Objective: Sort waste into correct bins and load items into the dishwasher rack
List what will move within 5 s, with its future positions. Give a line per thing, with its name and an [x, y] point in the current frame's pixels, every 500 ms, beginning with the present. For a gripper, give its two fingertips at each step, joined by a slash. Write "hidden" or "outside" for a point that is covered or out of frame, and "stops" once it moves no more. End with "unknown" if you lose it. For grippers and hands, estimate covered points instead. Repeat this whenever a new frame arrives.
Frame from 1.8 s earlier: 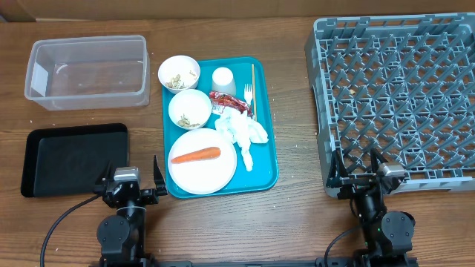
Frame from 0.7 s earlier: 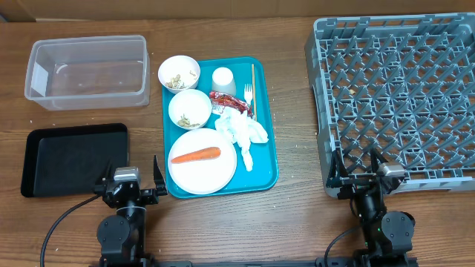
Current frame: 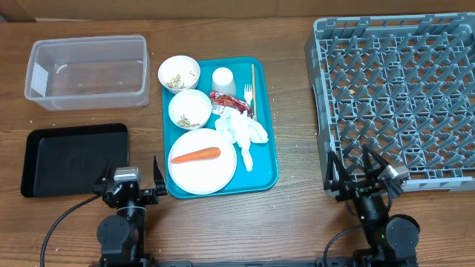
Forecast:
orange carrot: [197, 155] [197, 155] [197, 155] [197, 155] [197, 155] [197, 155] [197, 155] [199, 160] [148, 161] [85, 161] [75, 169]
robot's left gripper: [112, 161]/[154, 157] [112, 161]/[154, 157] [111, 161]/[153, 157] [148, 152]/[187, 167] [186, 136]/[214, 144] [184, 141]/[214, 159] [192, 149]/[216, 171] [194, 160]/[200, 165] [187, 136]/[192, 138] [72, 144]/[77, 140] [68, 183]/[79, 148]
robot's right gripper: [330, 152]/[362, 145] [311, 169]/[325, 159] [318, 161]/[332, 158] [332, 151]/[348, 151] [339, 149]/[355, 154] stops

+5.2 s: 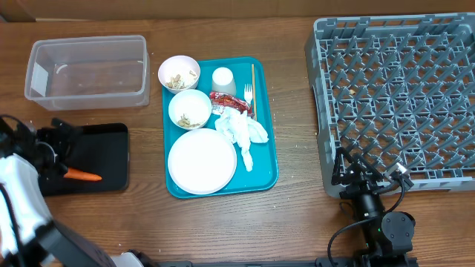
white bowl: [190, 109] hidden [190, 109] [190, 109] [190, 109] hidden hidden [94, 125] [83, 151] [90, 143] [90, 139]
robot's left gripper: [69, 163]/[82, 130] [195, 100]/[230, 110] [190, 109]/[217, 116] [195, 114]/[215, 121] [199, 114]/[212, 119] [203, 116]/[207, 117] [204, 93]/[204, 93] [102, 105]/[102, 105] [79, 139]/[79, 139] [82, 130]/[82, 130] [78, 132]/[78, 132]

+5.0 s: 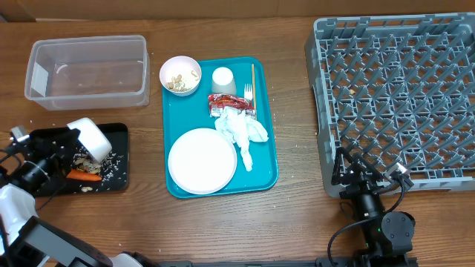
white bowl: [90, 139] [86, 139] [83, 136] [100, 120] [164, 106] [200, 103] stops
pink bowl: [180, 76] [180, 76] [180, 76] [180, 76] [180, 76] [180, 76] [180, 76] [180, 76] hidden hidden [171, 53]
red wrapper: [232, 105] [232, 105] [232, 105] [232, 105] [234, 105] [241, 104] [248, 102] stops
robot's left gripper: [78, 132]/[78, 132] [66, 135]/[66, 135] [69, 136]/[69, 136] [99, 114]/[99, 114] [183, 90]/[185, 90] [197, 104]/[201, 104] [178, 81]/[196, 83] [182, 75]/[200, 76] [195, 81]/[209, 83] [197, 79]/[198, 79] [193, 55]/[193, 55]

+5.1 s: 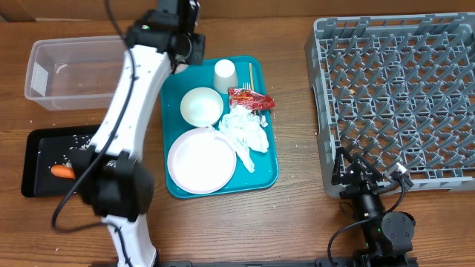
pink bowl: [171, 53] [121, 97] [79, 135] [87, 139] [88, 138] [92, 133] [143, 92] [169, 66] [173, 72] [184, 75] [184, 75]
robot's left gripper: [189, 49]/[190, 49] [103, 79]/[103, 79] [80, 121]/[80, 121] [76, 130]/[76, 130] [73, 132]/[73, 132] [70, 130]/[70, 130] [142, 88]/[142, 88] [188, 64]/[188, 64] [190, 69]/[194, 70] [163, 72]/[201, 74] [163, 113]/[202, 116]

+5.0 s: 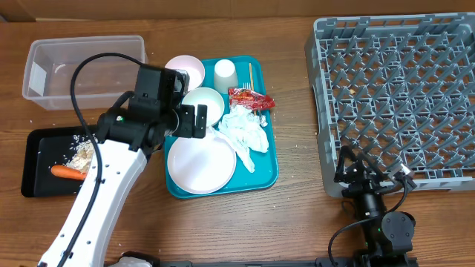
twisted white napkin: [236, 146] [236, 146] [236, 146] [237, 147] [241, 140] [211, 117] [130, 95] [98, 86] stops
robot's left gripper: [164, 114]/[203, 117] [210, 122]/[243, 129] [212, 139]/[240, 133] [215, 135]/[233, 130] [226, 129]/[227, 129] [174, 67]/[174, 67] [69, 79]/[96, 53] [206, 97]/[241, 92] [245, 139]/[271, 138] [253, 137]/[253, 137] [165, 65]/[165, 65]

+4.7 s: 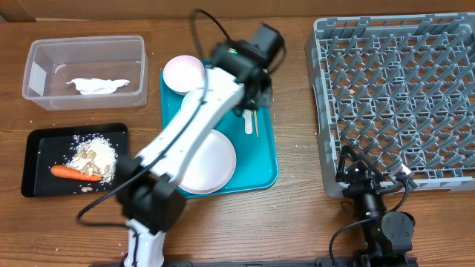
red wrapper: hidden hidden [248, 92] [248, 92] hidden hidden hidden hidden [75, 75] hidden hidden
robot's left gripper: [251, 104]/[251, 104] [128, 62]/[131, 60] [125, 70]/[156, 55] [251, 94]/[278, 111] [239, 86]/[260, 102] [248, 92]/[257, 100] [270, 86]/[270, 86] [105, 33]/[105, 33] [75, 74]/[99, 48] [70, 84]/[109, 55] [63, 101]/[101, 72]
robot's right gripper: [345, 147]/[359, 154] [345, 147]/[359, 154] [345, 147]/[359, 154] [345, 147]/[359, 154] [345, 147]/[359, 154] [345, 147]/[359, 154] [345, 147]/[359, 154] [345, 147]/[359, 154] [345, 147]/[359, 154] [346, 145]/[358, 151] [335, 158]/[341, 148]

